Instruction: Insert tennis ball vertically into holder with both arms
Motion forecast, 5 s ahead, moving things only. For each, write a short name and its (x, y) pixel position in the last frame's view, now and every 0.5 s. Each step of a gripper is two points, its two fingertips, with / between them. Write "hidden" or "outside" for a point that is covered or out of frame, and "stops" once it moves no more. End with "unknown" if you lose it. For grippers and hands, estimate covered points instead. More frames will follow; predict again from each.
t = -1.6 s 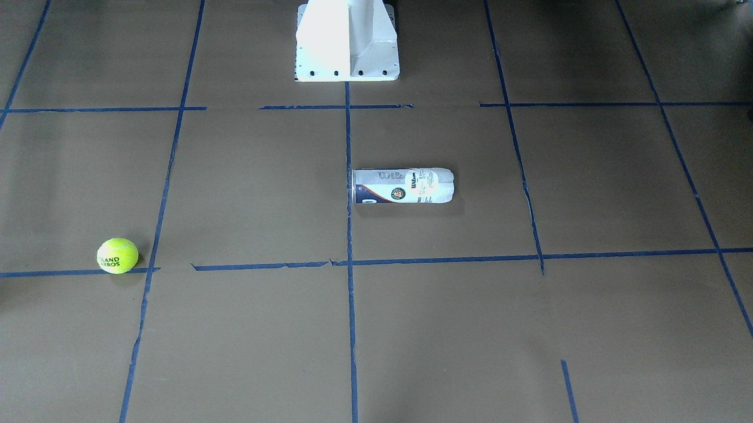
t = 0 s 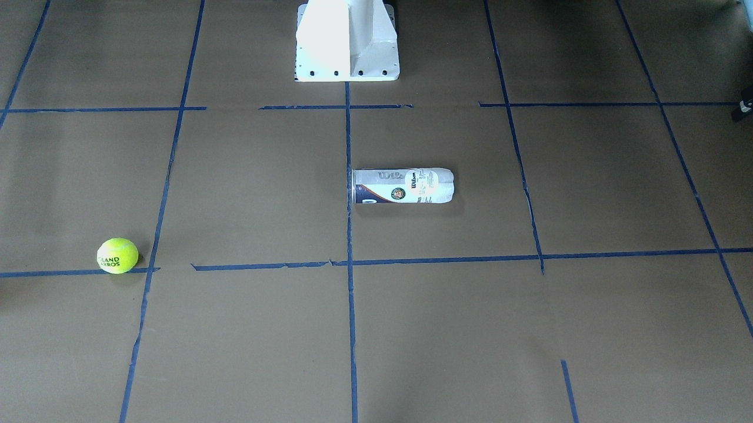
robot's left gripper: outside/(735, 117) outside/(732, 118) (715, 158)/(671, 134) (603, 172)/(564, 134) (468, 168)/(444, 131) (415, 172)/(397, 138) (384, 178)/(373, 143) (365, 184)/(362, 149) (364, 185)/(362, 152) (366, 194)/(365, 163) (369, 197)/(366, 166)

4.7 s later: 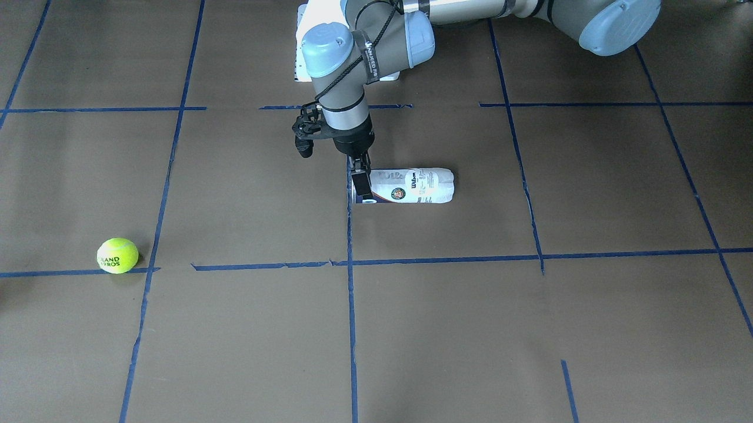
white tennis ball can: (404, 186) (404, 186) (404, 186) (404, 186) (404, 186) (404, 186) (391, 189) (373, 193) (355, 167) (337, 142) (340, 156)
robot's left gripper: (369, 197)/(366, 166) (368, 196)/(366, 165) (367, 198)/(364, 167) (368, 200)/(366, 170) (369, 202)/(367, 172) (374, 205)/(372, 176) (372, 204)/(370, 181) (347, 209)/(343, 187) (326, 187)/(311, 163) (330, 152)/(310, 125) (338, 164)/(314, 139)
robot's right gripper: outside outside outside outside outside outside outside outside outside outside (7, 192)/outside

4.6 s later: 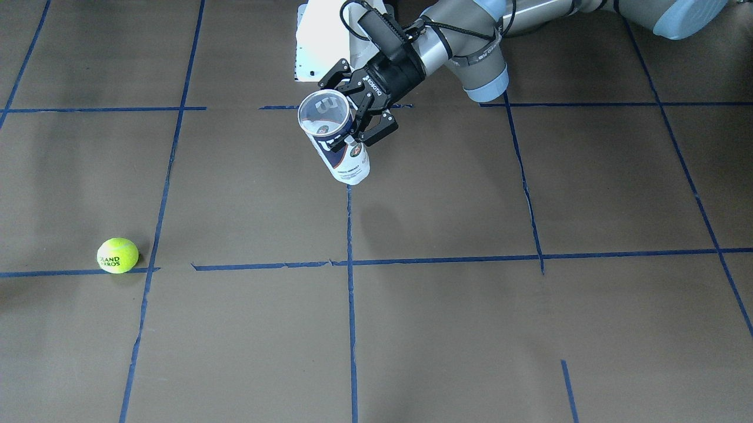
white tennis ball can: (335, 139) (341, 158) stops
yellow tennis ball with black lettering: (118, 255) (118, 255) (118, 255) (118, 255) (118, 255) (118, 255) (118, 255) (118, 255) (118, 255) (127, 253) (137, 251)
robot's left gripper: (329, 151)/(309, 123) (341, 166)/(316, 141) (345, 170)/(321, 147) (342, 168)/(319, 145) (341, 165)/(319, 142) stops
robot's right gripper: outside (11, 194)/outside (29, 202)/outside (34, 202)/outside (48, 203)/outside (84, 214)/(33, 226) (104, 232)/(52, 244) (121, 247)/(70, 258) (139, 250)/(91, 262) (144, 253)/(98, 264) (152, 253)/(118, 262)

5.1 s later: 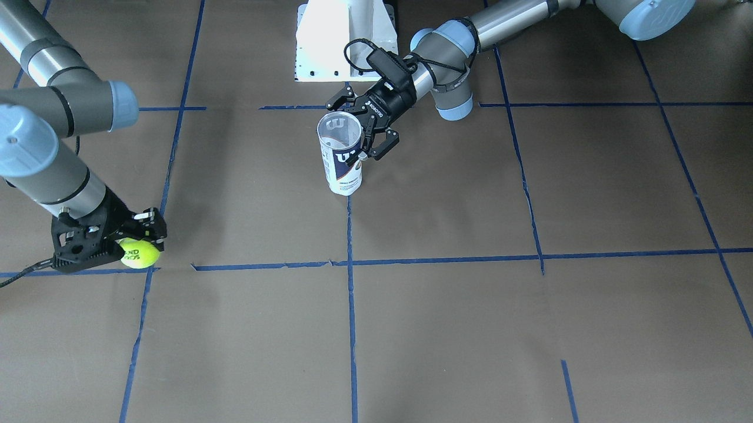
yellow tennis ball with black lettering: (139, 250) (213, 197) (287, 144) (330, 117) (339, 129) (340, 157) hidden hidden hidden hidden hidden
robot's right gripper: (161, 248)/(126, 258) (234, 194)/(201, 202) (313, 135)/(280, 144) (358, 115)/(326, 125) (358, 116)/(326, 125) (361, 111)/(319, 123) (304, 136)/(260, 147) (135, 245)/(83, 250) (1, 309)/outside outside outside

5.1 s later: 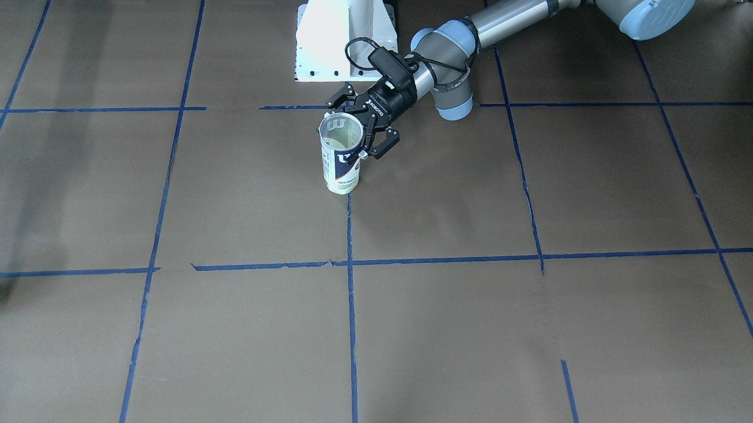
yellow tennis ball: hidden hidden hidden hidden (212, 159) (267, 133) (334, 101) (334, 107) (337, 133) (340, 154) (340, 154)
robot's right gripper: outside outside outside (19, 291)/outside (201, 182)/(170, 180) (328, 124)/(298, 124) (356, 108)/(326, 108) (357, 114)/(326, 115) (357, 116)/(326, 117) (360, 114)/(321, 115) (347, 123)/(305, 123)

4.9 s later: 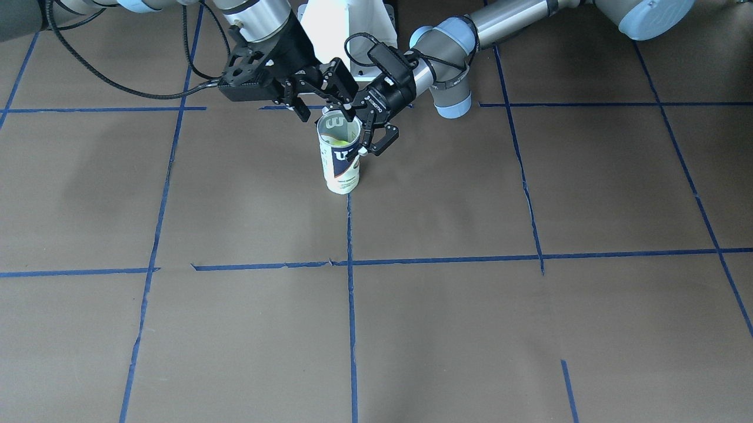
robot's left gripper: (344, 158)/(316, 128) (341, 133)/(310, 97) (346, 125)/(310, 86) (417, 189)/(370, 155) (533, 254)/(484, 229) (683, 267)/(626, 251) outside/(727, 223) outside outside outside outside
robot's right gripper: (351, 120)/(310, 120) (333, 133)/(291, 132) (278, 157)/(235, 155) (166, 203)/(118, 199) (21, 237)/outside outside outside outside outside outside outside

